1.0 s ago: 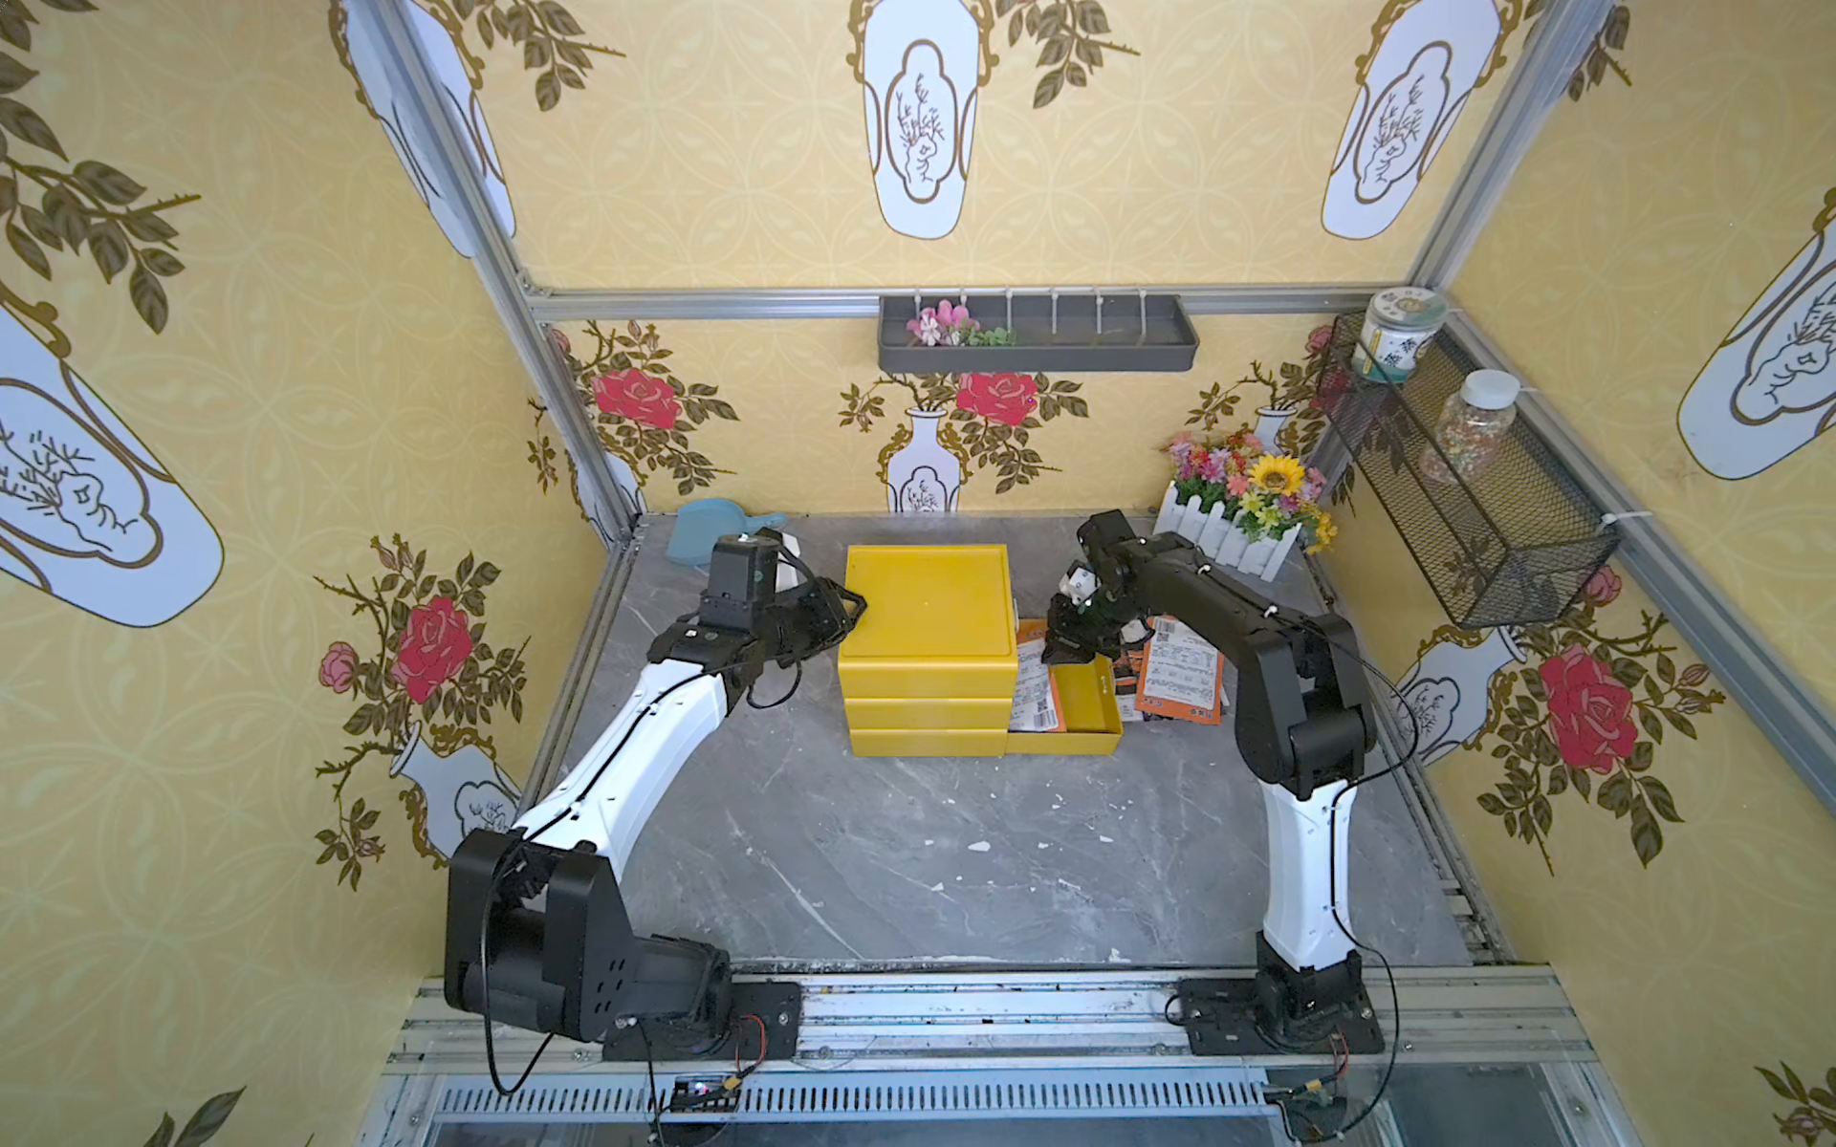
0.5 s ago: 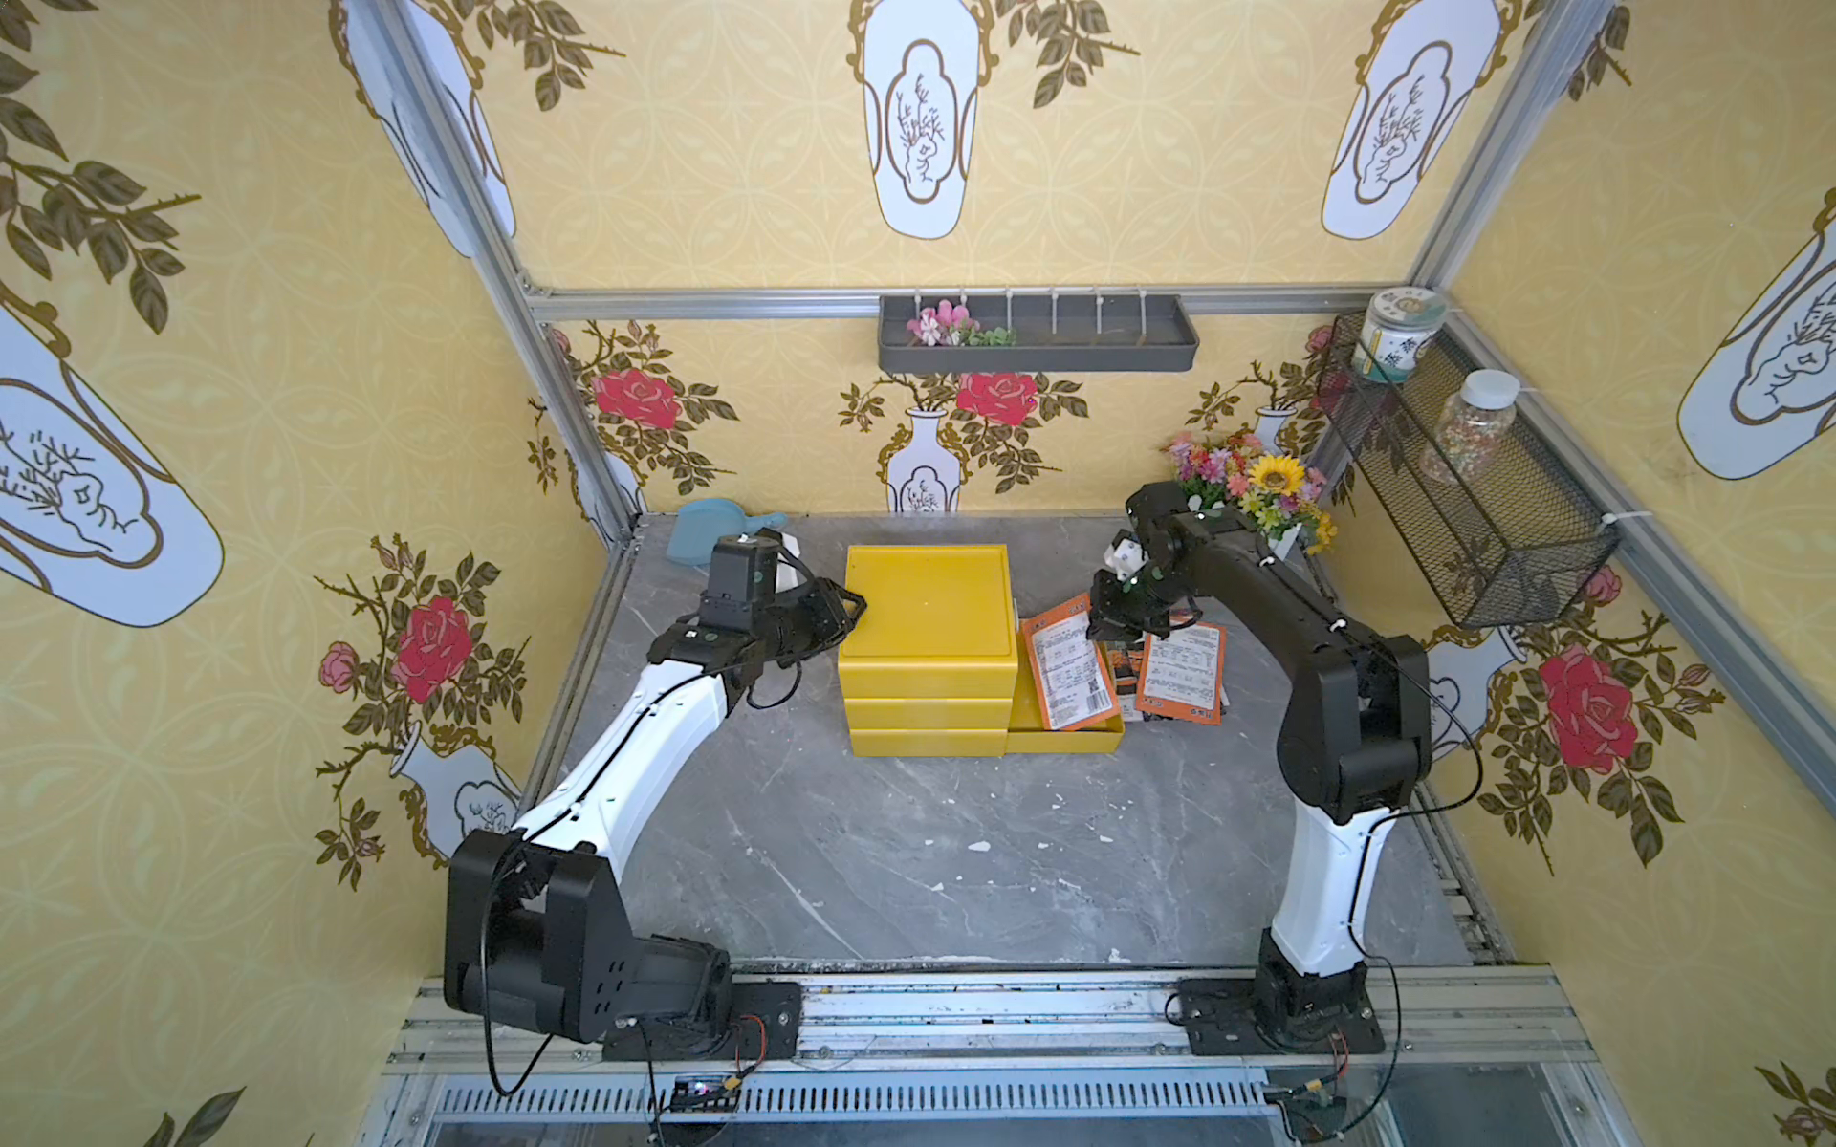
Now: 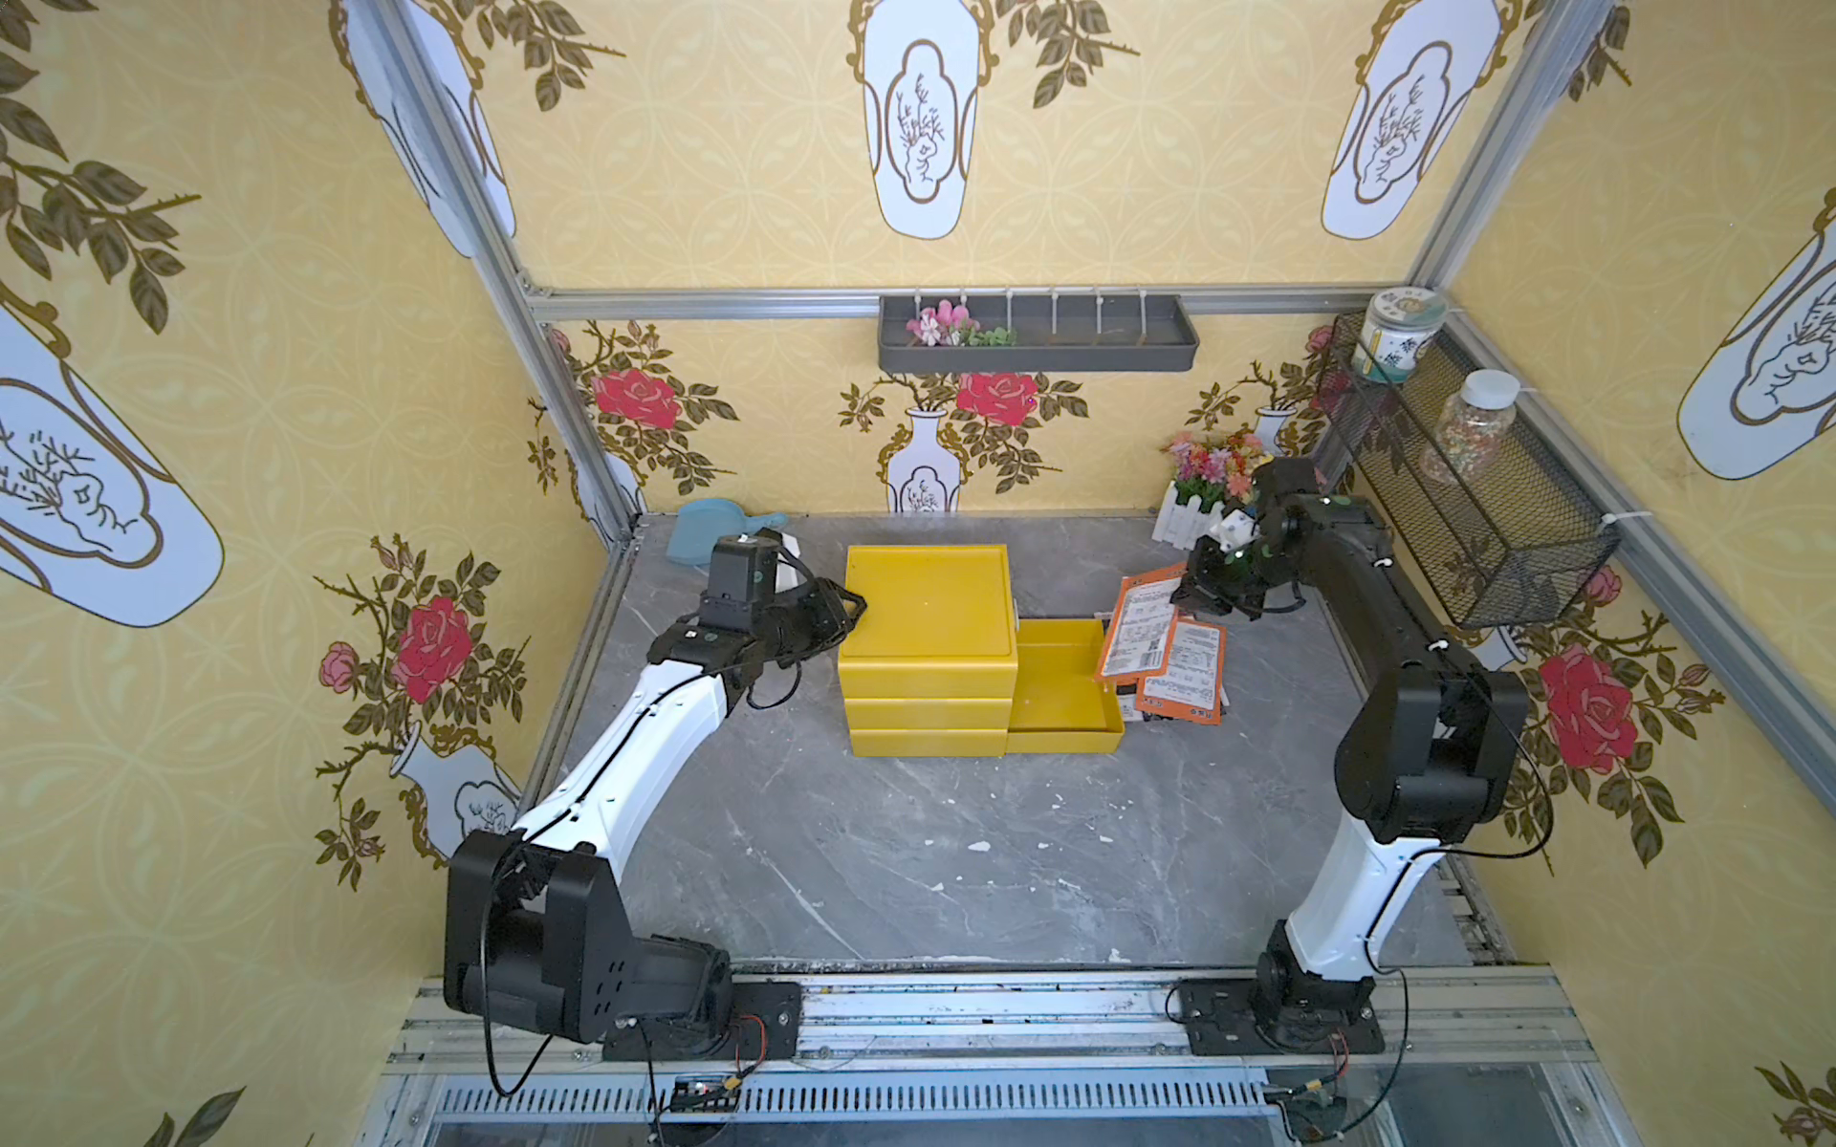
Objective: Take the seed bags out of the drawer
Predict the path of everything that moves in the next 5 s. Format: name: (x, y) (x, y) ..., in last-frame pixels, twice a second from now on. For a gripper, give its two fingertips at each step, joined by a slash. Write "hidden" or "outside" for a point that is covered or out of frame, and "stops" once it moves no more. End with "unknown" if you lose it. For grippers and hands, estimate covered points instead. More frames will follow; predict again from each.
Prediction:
orange-edged seed bag: (1142, 625) (1189, 648) (1197, 672) stops
yellow drawer: (1050, 685) (1050, 685) (1050, 685) (1050, 685) (1050, 685) (1031, 687) (1008, 688) (988, 686) (972, 683) (963, 682) (937, 685)
robot's right gripper: (1174, 599)/(1176, 601) (1225, 628)/(1227, 630) (1240, 647)/(1263, 657) (1187, 643)/(1213, 652) (1125, 674)/(1150, 681) (1094, 685)/(1118, 691) (1069, 686)/(1093, 694) (1050, 683)/(1073, 693) (1036, 648)/(1061, 658) (1039, 658)/(1064, 667) (1005, 671)/(1028, 683)

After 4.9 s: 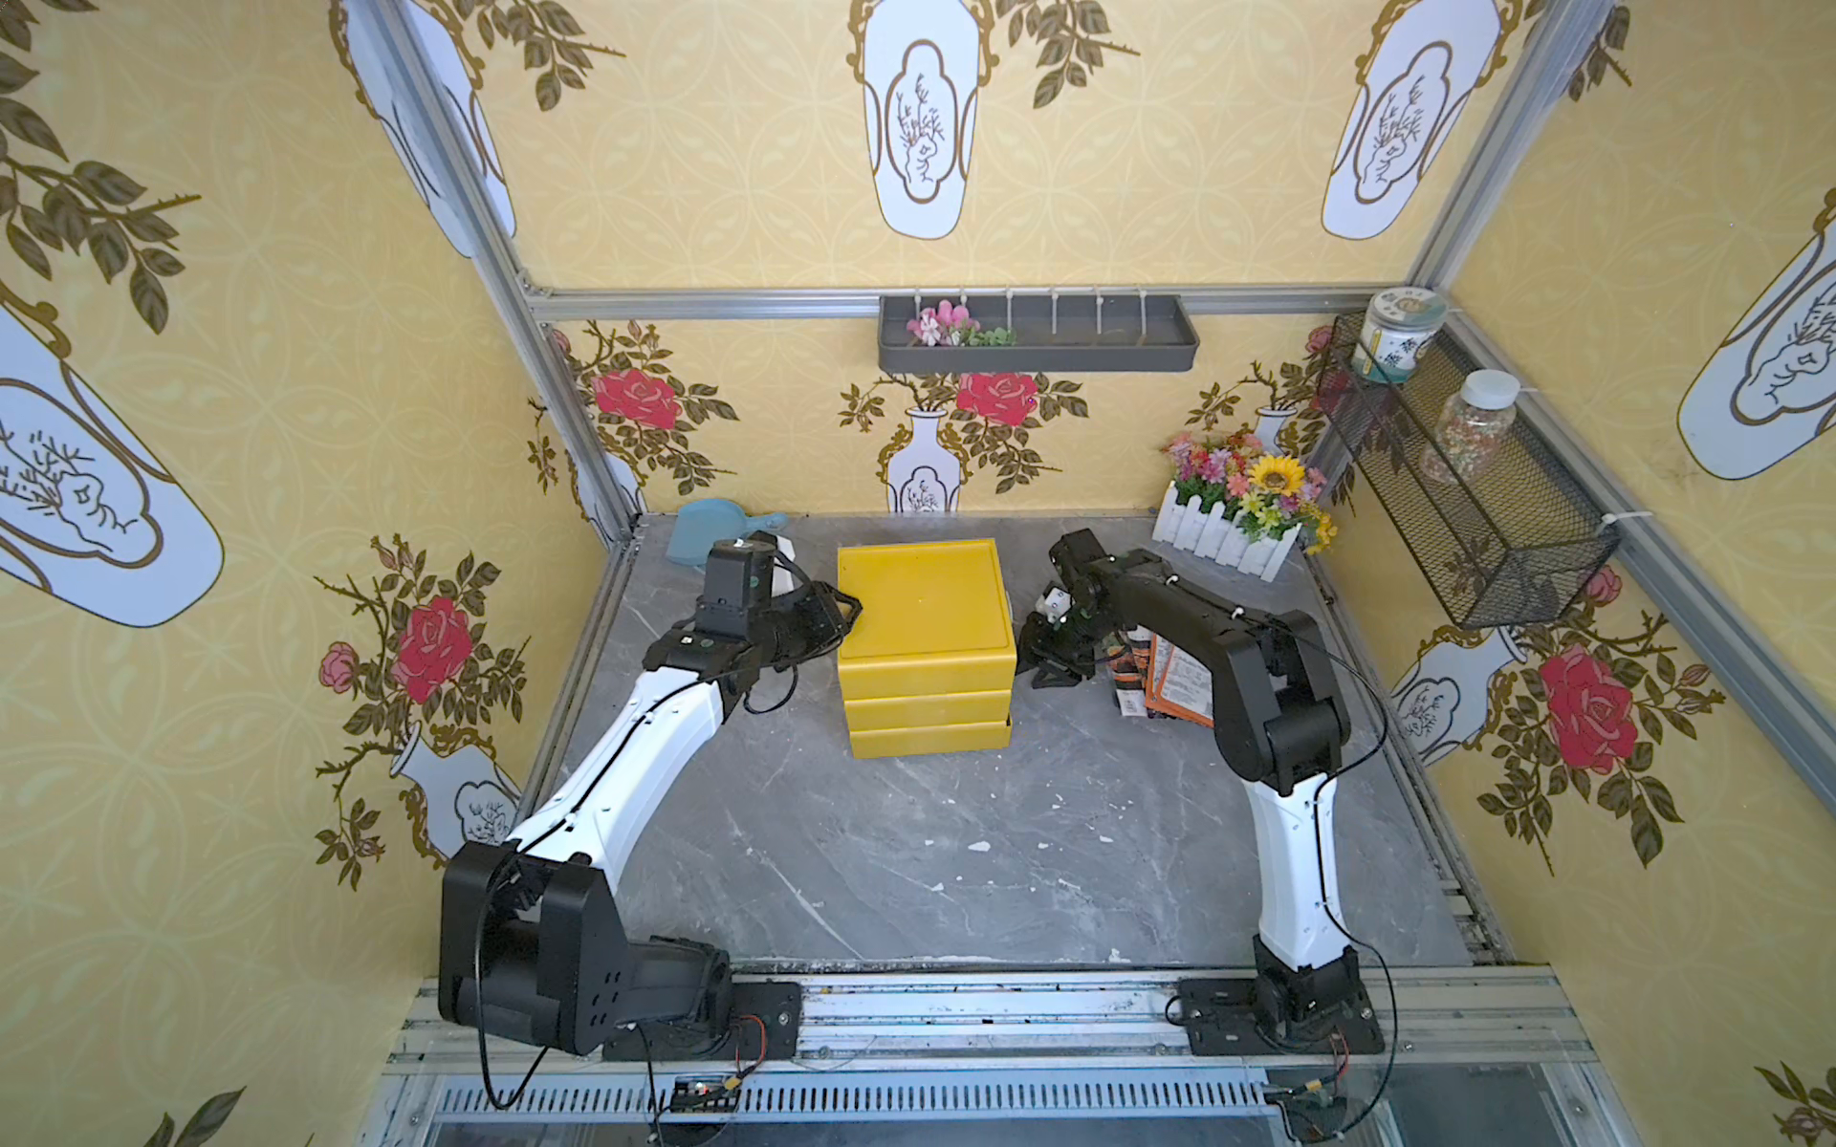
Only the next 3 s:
robot's left gripper: (841, 622)/(861, 608) (834, 620)/(855, 606) (748, 564)/(813, 532) (661, 614)/(738, 587) (656, 708)/(724, 672) (634, 724)/(702, 685) (646, 726)/(714, 695)
robot's right gripper: (1009, 673)/(1033, 684) (1021, 650)/(1046, 664) (1119, 564)/(1164, 574) (1155, 557)/(1227, 563) (1183, 654)/(1256, 656) (1194, 704)/(1267, 706) (1176, 707)/(1246, 710)

